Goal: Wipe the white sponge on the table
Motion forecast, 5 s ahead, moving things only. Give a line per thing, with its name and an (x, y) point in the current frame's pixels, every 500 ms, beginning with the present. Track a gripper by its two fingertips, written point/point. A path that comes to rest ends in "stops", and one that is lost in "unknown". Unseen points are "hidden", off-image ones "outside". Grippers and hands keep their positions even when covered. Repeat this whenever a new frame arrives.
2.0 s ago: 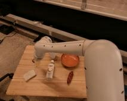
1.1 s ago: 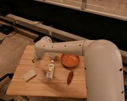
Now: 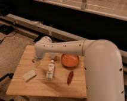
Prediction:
white sponge: (30, 76) (30, 76) (30, 76) (30, 76) (30, 76) (30, 76) (30, 76) (29, 77) (27, 78) (26, 80) (26, 81)
robot's right gripper: (35, 70)/(34, 57) (34, 70)/(32, 58) (29, 74)/(25, 63) (34, 78)/(30, 67) (35, 81)/(32, 70) (33, 81)/(30, 70) (33, 80)/(30, 72) (32, 77)/(31, 75) (30, 77)/(30, 76) (27, 79)/(27, 79) (27, 80)/(27, 79)

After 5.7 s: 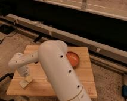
white sponge: (26, 82) (30, 79) (34, 76) (33, 72) (28, 72) (25, 76) (28, 78) (32, 80) (39, 76) (38, 73) (33, 71)
robot's right gripper: (28, 81)/(28, 81) (32, 79)/(32, 78) (35, 76)/(35, 75) (35, 72)/(34, 71) (30, 72)/(30, 71) (27, 74)/(26, 74) (27, 78)/(26, 77) (33, 79)/(33, 78) (40, 76)/(40, 75) (41, 73)/(41, 72) (35, 70)/(35, 70)

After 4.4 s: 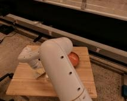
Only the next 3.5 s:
white sponge: (39, 74) (34, 71) (30, 72) (29, 75) (29, 78) (30, 78) (31, 73) (33, 76)
robot's right gripper: (41, 73)/(41, 72) (36, 71)/(36, 70) (31, 71)/(31, 70) (27, 75)/(27, 75) (28, 78)/(28, 78) (34, 79)/(32, 75) (35, 78)/(32, 69) (35, 77)/(32, 68)

